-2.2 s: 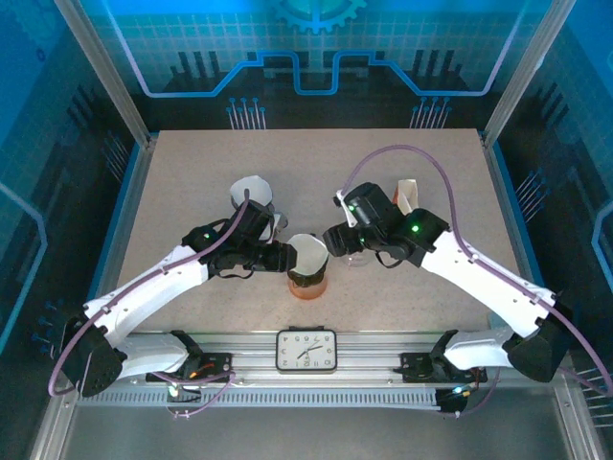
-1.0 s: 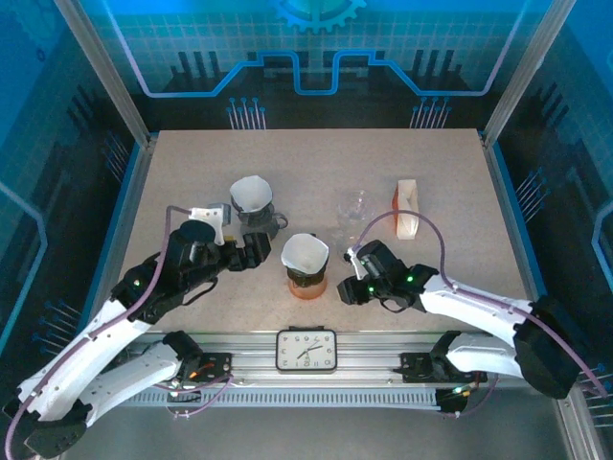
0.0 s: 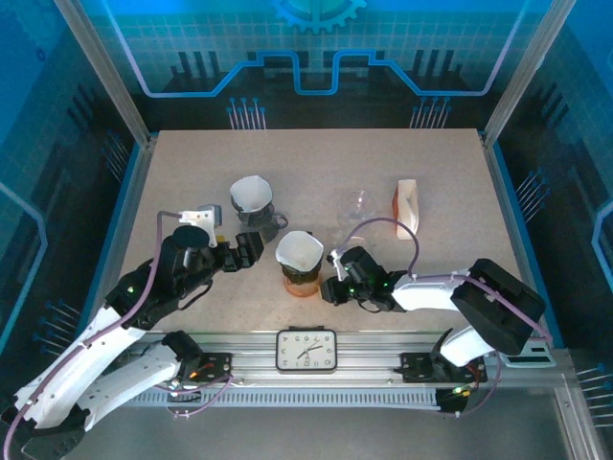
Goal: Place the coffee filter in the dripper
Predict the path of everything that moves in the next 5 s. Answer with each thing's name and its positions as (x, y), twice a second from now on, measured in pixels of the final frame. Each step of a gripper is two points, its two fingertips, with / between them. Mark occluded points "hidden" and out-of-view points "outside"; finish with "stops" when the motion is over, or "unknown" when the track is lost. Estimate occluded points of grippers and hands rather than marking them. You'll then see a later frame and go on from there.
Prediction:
dark dripper with filter and orange base: (300, 263) (283, 254) (271, 250) stops
clear glass server: (353, 247) (353, 247) (353, 247) (353, 247) (353, 247) (349, 252) (342, 261) (338, 273) stops
robot's right gripper: (321, 289)/(326, 287) (305, 279)/(310, 278) (295, 272)/(301, 270) (312, 273)/(328, 267) (355, 232)/(375, 230) (364, 239)/(371, 238) (354, 256)/(359, 255) (353, 269)/(362, 266) (358, 242)/(381, 241) (361, 212)/(381, 218) (361, 215)/(371, 218)

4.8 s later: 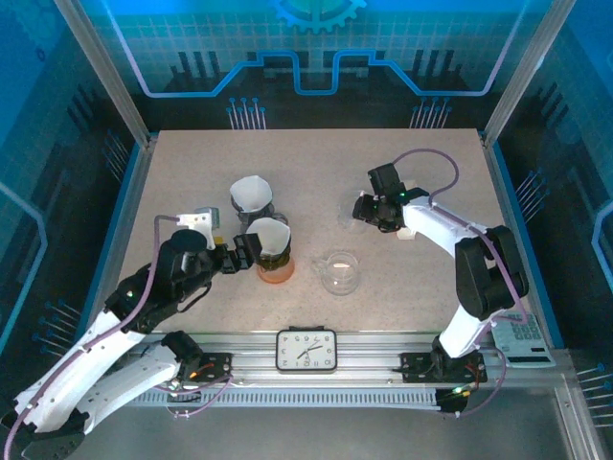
clear dripper: (355, 209) (351, 212) (355, 217) (358, 222) (357, 227) (352, 243) (347, 250) (344, 254) stops
robot's right gripper: (360, 212)/(375, 218) (363, 217)/(367, 218) (370, 220)/(371, 220) (375, 216)/(376, 217) (376, 221)/(377, 222) (366, 244)/(367, 244) (362, 251)/(363, 251) (360, 252)/(367, 253) (354, 249)/(374, 250) (365, 226)/(387, 226) (390, 209)/(406, 211)

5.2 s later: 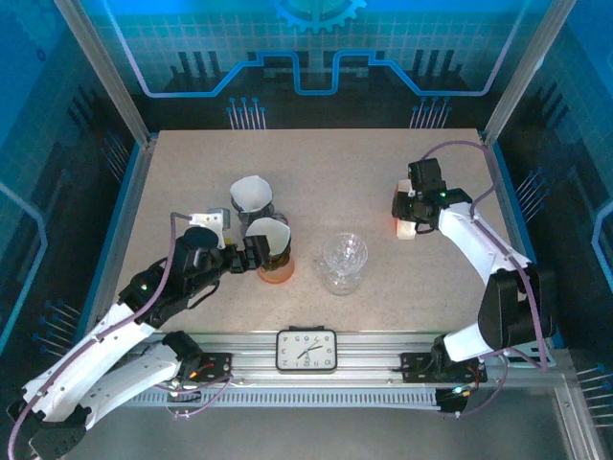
white paper coffee filter: (407, 208) (407, 208) (407, 208) (407, 208) (408, 208) (404, 216) (392, 228) (379, 241) (365, 253) (357, 255) (351, 254)
robot's right gripper: (399, 208)/(411, 210) (394, 203)/(403, 205) (395, 204)/(402, 206) (400, 203)/(400, 203) (407, 198)/(408, 198) (410, 209)/(410, 209) (383, 233)/(384, 233) (369, 242)/(370, 242) (356, 243)/(356, 242) (347, 245)/(347, 245) (341, 248)/(342, 248)

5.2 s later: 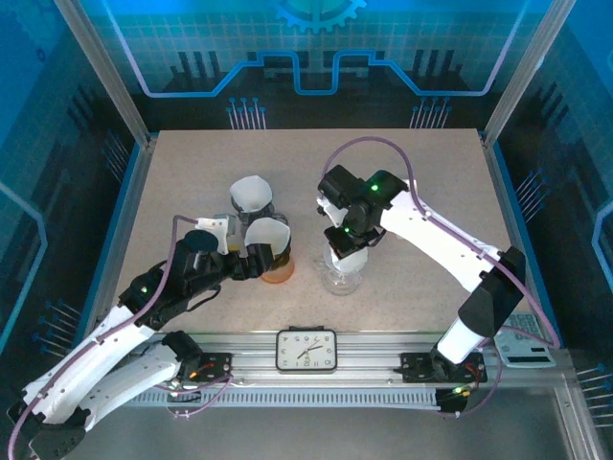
robot's left gripper: (240, 248)/(270, 248) (243, 250)/(273, 250) (259, 241)/(285, 242) (302, 240)/(325, 245) (305, 240)/(326, 244) (310, 244)/(331, 247) (318, 253)/(333, 256) (318, 259)/(329, 261) (317, 259)/(330, 262) (314, 250)/(333, 253) (317, 255)/(329, 257)
robot's right gripper: (341, 252)/(341, 252) (334, 253)/(341, 249) (336, 251)/(354, 243) (356, 239)/(374, 232) (354, 235)/(354, 235) (355, 238)/(355, 238) (355, 239)/(356, 238) (352, 239)/(360, 234) (351, 250)/(373, 241) (351, 254)/(373, 245) (356, 248)/(378, 240)

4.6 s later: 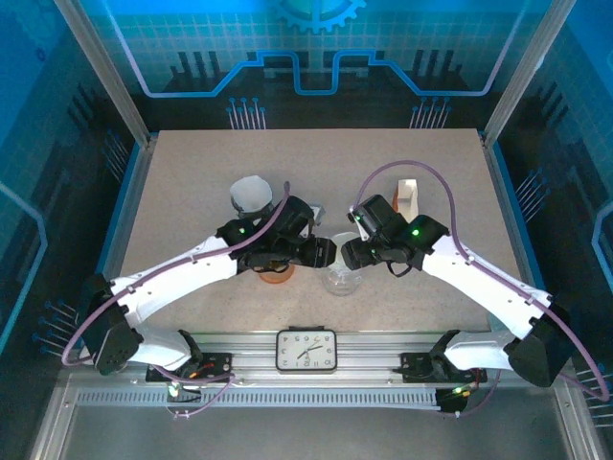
robot's left gripper: (316, 252)/(332, 254) (317, 255)/(329, 257) (317, 255)/(329, 257) (317, 255)/(329, 257) (313, 252)/(328, 254) (320, 223)/(341, 228) (326, 236)/(339, 241) (327, 237)/(334, 239) (325, 236)/(334, 239) (320, 234)/(336, 240) (314, 252)/(327, 257)
robot's right gripper: (350, 254)/(372, 246) (357, 245)/(379, 238) (364, 248)/(379, 244) (355, 248)/(377, 241) (356, 257)/(377, 250) stops

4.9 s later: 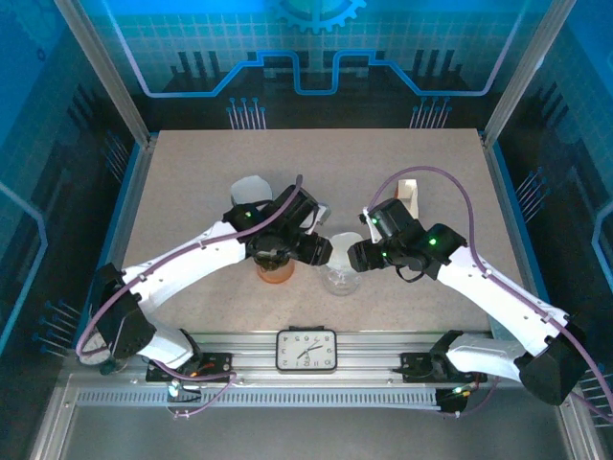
robot's right gripper: (355, 256)/(377, 249) (348, 248)/(371, 240) (347, 253)/(370, 244) (347, 254)/(369, 245) (346, 256)/(368, 246) (345, 256)/(367, 246) (347, 245)/(371, 235) (345, 253)/(367, 243) (345, 257)/(367, 247) (349, 246)/(373, 236) (366, 233)/(393, 225)

